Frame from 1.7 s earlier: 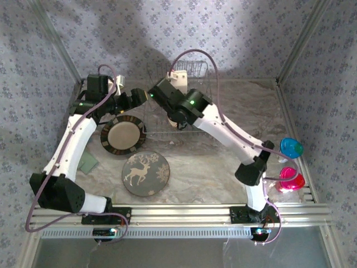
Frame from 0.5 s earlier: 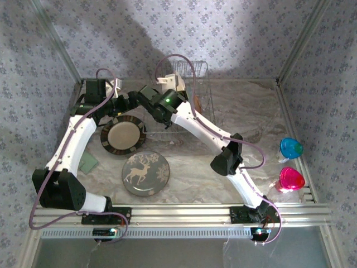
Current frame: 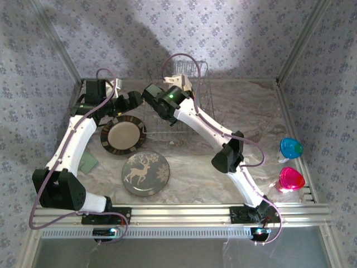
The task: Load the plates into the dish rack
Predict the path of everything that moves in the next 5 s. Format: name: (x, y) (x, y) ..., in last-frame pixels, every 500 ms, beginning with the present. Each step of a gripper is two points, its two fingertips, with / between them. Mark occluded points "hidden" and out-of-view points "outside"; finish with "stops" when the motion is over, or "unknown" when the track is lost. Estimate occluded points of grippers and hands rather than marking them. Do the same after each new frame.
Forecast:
cream plate: (184, 99) (184, 102) (185, 104) (182, 105) (182, 106) (184, 108) stops
robot's left gripper: (127, 107)/(142, 99) (127, 107)/(142, 99) (128, 108)/(142, 100) (128, 108)/(143, 101) (128, 109)/(143, 101) (127, 111)/(142, 103) (128, 111)/(142, 103) (128, 110)/(143, 102) (125, 117)/(140, 108) (117, 148)/(133, 138) (118, 163)/(134, 152)
robot's right gripper: (190, 95)/(191, 95) (188, 99)/(190, 99) (188, 101)/(189, 100) (186, 101)/(187, 101) (185, 101)/(186, 101) (183, 104)/(187, 103) (183, 105)/(188, 104) (177, 103)/(192, 101) (177, 111)/(201, 109) (183, 137)/(205, 136) (181, 158)/(198, 160)

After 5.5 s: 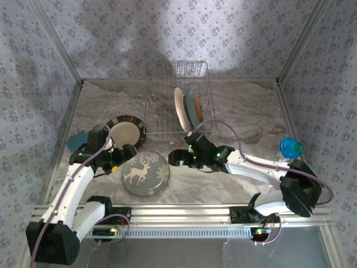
gray reindeer plate: (146, 174) (146, 174) (146, 174) (146, 174) (146, 174) (146, 174) (146, 173) (146, 173) (146, 172) (146, 171) (149, 166)
robot's left gripper: (119, 165)/(134, 154) (120, 165)/(135, 154) (122, 165)/(137, 155) (121, 169)/(137, 158) (116, 169)/(133, 158) (120, 174)/(136, 163) (123, 174)/(138, 162) (124, 174)/(141, 164) stops
robot's right gripper: (170, 160)/(186, 161) (164, 161)/(179, 163) (161, 160)/(175, 163) (158, 165)/(172, 168) (156, 167)/(169, 171) (156, 168)/(168, 171) (157, 170)/(166, 172) (161, 169)/(166, 171) (164, 168)/(166, 168) (164, 167)/(165, 167) (165, 165)/(165, 165)

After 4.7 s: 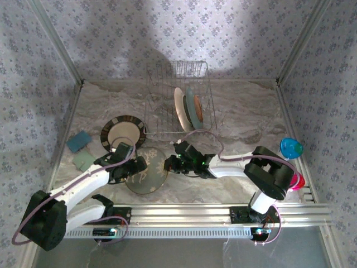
gray reindeer plate: (146, 170) (151, 163) (163, 162) (163, 146) (159, 109) (160, 107) (165, 105) (168, 104) (169, 106) (169, 108) (168, 111)
robot's left gripper: (125, 174)/(143, 165) (127, 164)/(144, 155) (129, 158)/(147, 149) (116, 131)/(134, 121) (109, 114)/(126, 104) (108, 118)/(125, 108) (104, 118)/(121, 109) (105, 119)/(121, 109) (106, 120)/(122, 110) stops
robot's right gripper: (164, 166)/(164, 166) (169, 159)/(169, 159) (180, 159)/(181, 159) (179, 138)/(179, 138) (177, 103)/(178, 103) (166, 96)/(166, 96) (173, 96)/(173, 96) (175, 100)/(176, 99) (176, 104)/(176, 104) (174, 105)/(174, 105) (171, 107)/(171, 107)

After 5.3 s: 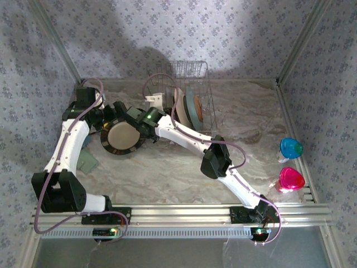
robot's left gripper: (108, 122)/(124, 111) (109, 123)/(125, 112) (110, 126)/(125, 115) (107, 136)/(122, 123) (112, 152)/(124, 136) (114, 156)/(122, 139) (113, 154)/(117, 140) (113, 154)/(118, 140) (115, 155)/(119, 142) (116, 153)/(119, 142) (117, 151)/(120, 143)
robot's right gripper: (170, 109)/(170, 109) (171, 114)/(173, 114) (166, 118)/(174, 117) (162, 119)/(177, 118) (177, 129)/(200, 129) (196, 149)/(215, 150) (199, 152)/(216, 154) (199, 153)/(217, 156) (200, 154)/(218, 157) stops

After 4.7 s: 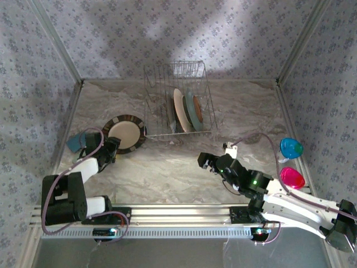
plate with dark striped rim: (124, 134) (124, 133) (125, 130) (124, 130) (122, 132) (119, 131) (115, 127) (115, 114) (119, 102) (136, 94) (156, 91)
robot's left gripper: (116, 152)/(119, 142) (118, 151)/(119, 145) (118, 141)/(118, 141) (115, 144)/(115, 144) (114, 144)/(114, 144) (110, 140)/(111, 140) (104, 138)/(104, 138) (100, 132)/(101, 131) (101, 116)/(102, 116) (119, 106)/(119, 106) (136, 101)/(136, 101)
robot's right gripper: (202, 155)/(219, 159) (202, 154)/(219, 159) (203, 153)/(220, 158) (203, 151)/(219, 156) (191, 145)/(207, 149) (186, 146)/(202, 149) (188, 145)/(204, 148) (190, 143)/(206, 146) (191, 132)/(205, 136) (197, 108)/(210, 113) (192, 99)/(201, 105)

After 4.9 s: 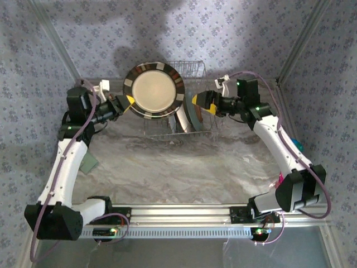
plate with dark striped rim: (154, 90) (165, 94) (169, 98) (171, 98) (174, 97) (177, 96) (166, 91) (166, 94) (166, 93) (160, 93) (159, 91)
robot's left gripper: (133, 100)/(133, 100) (143, 102)/(143, 102) (147, 106)/(147, 106) (150, 105)/(150, 105) (149, 106)/(152, 103) (140, 105)/(151, 99) (114, 104)/(131, 98) (111, 112)/(128, 106) (104, 111)/(120, 104) (101, 111)/(117, 103) (101, 112)/(117, 103)
robot's right gripper: (193, 101)/(203, 107) (188, 98)/(196, 103) (189, 98)/(193, 101) (190, 100)/(191, 101) (192, 100)/(193, 100) (197, 102)/(198, 102) (181, 98)/(182, 98) (178, 98)/(179, 98) (176, 98)/(178, 98) (168, 98)/(170, 98) (162, 95)/(164, 95)

